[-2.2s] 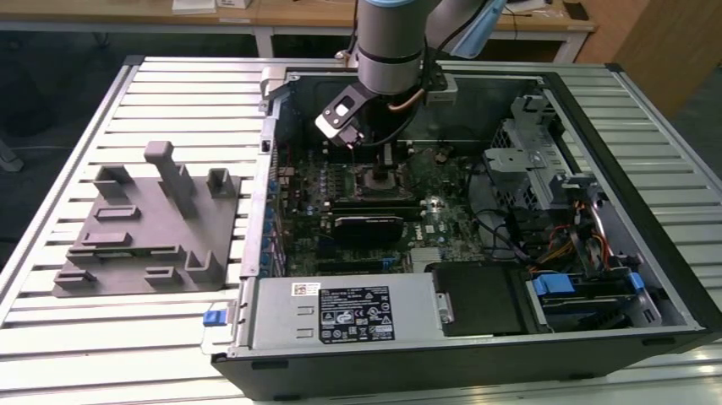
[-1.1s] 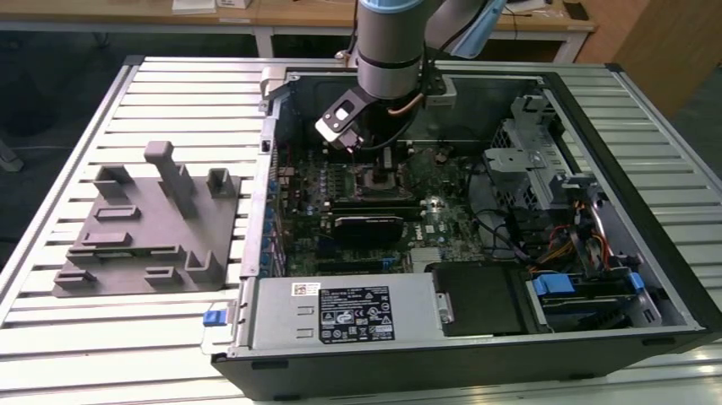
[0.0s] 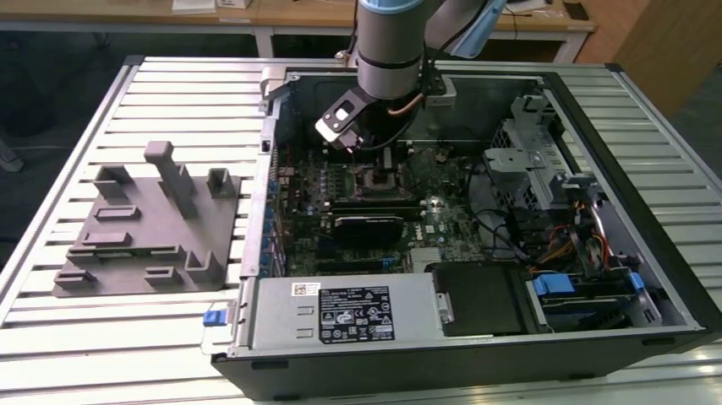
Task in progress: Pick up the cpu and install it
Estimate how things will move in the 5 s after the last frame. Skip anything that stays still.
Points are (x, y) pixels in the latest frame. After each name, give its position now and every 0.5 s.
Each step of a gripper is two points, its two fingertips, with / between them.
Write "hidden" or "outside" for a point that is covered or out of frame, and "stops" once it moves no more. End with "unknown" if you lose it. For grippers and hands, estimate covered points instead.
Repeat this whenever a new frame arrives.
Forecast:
gripper: (380, 188)/(380, 188) (381, 185)/(381, 185) (381, 179)/(381, 179) (382, 173)/(382, 173) (383, 168)/(383, 168) (383, 168)/(383, 168) (383, 168)/(383, 168) stops

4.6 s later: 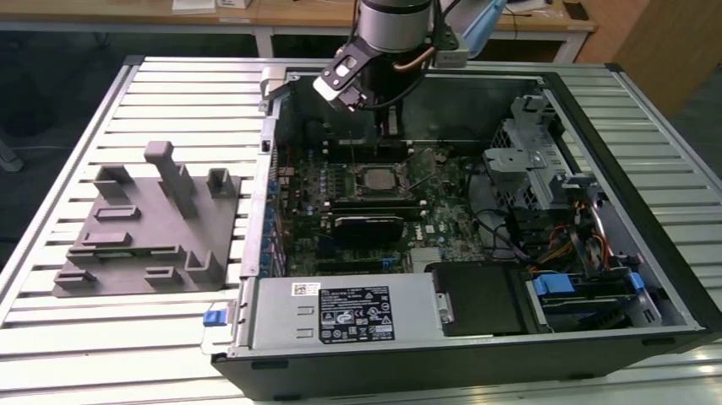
gripper: (383, 164)/(383, 163) (384, 162)/(384, 162) (384, 161)/(384, 160) (384, 160)/(384, 160) (387, 160)/(387, 160) (391, 160)/(391, 160) (394, 160)/(394, 159) (398, 159)/(398, 159) (401, 159)/(401, 159) (405, 159)/(405, 159) (408, 159)/(408, 159)

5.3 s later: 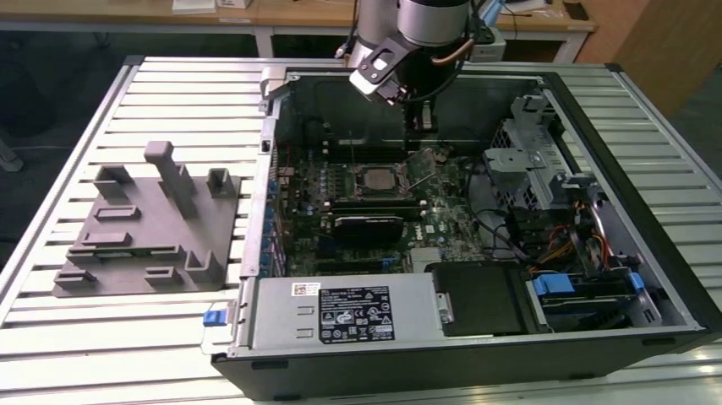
gripper: (410, 159)/(410, 159) (413, 159)/(413, 158) (416, 158)/(416, 158) (418, 158)/(418, 158) (421, 158)/(421, 158) (426, 158)/(426, 157) (428, 157)/(428, 157) (431, 157)/(431, 157) (434, 157)/(434, 156) stops

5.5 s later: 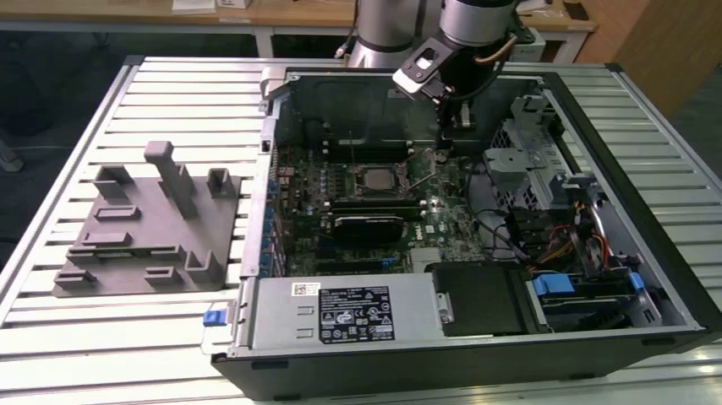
gripper: (441, 156)/(441, 156) (443, 156)/(443, 156) (444, 156)/(444, 156) (444, 159)/(444, 158) (444, 162)/(444, 162) (443, 166)/(443, 166) (443, 169)/(443, 169) (441, 169)/(441, 169) (436, 170)/(436, 170) (428, 170)/(428, 170) (415, 171)/(415, 171)

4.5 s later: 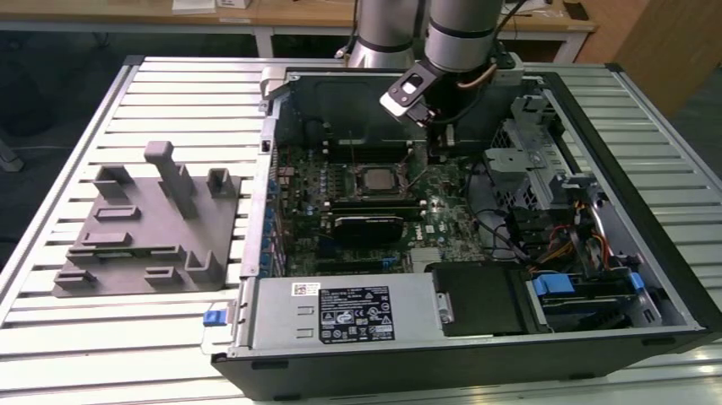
metal CPU socket load plate: (415, 164) (407, 162) (400, 163) (393, 169) (386, 174) stops
gripper: (428, 170)/(428, 170) (415, 171)/(415, 171) (409, 172)/(409, 171) (408, 172)/(408, 172) (404, 173)/(404, 173) (400, 175)/(400, 175) (394, 178)/(394, 177) (390, 180)/(390, 179) (385, 181)/(385, 181) stops

